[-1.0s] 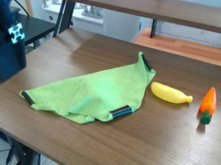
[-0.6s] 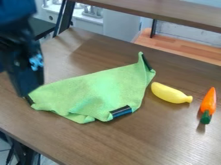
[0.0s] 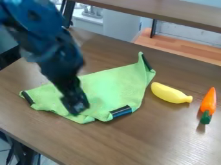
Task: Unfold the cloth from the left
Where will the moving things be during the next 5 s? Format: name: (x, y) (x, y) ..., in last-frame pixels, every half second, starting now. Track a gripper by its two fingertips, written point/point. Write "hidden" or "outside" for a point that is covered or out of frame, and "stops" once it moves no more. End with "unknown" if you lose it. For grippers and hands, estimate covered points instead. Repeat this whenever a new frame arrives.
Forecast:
green cloth with black taped corners: (97, 92) (97, 92) (97, 92) (97, 92) (97, 92) (97, 92) (96, 92) (96, 92) (95, 91) (94, 87) (92, 84)
black robot gripper: (72, 114)/(78, 114) (96, 120)/(102, 119) (107, 119)/(114, 119) (115, 118)/(123, 119) (121, 118)/(131, 120) (124, 117)/(137, 120) (117, 113)/(135, 120) (108, 94)/(126, 99) (97, 73)/(113, 75) (86, 64)/(101, 64) (79, 54)/(94, 56)

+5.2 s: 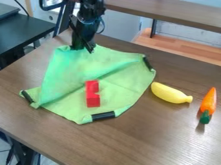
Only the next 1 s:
green cloth with black taped corners: (92, 82) (88, 79) (87, 76)
black robot gripper: (76, 49)/(91, 53) (77, 44)/(91, 49) (80, 39)/(93, 45)

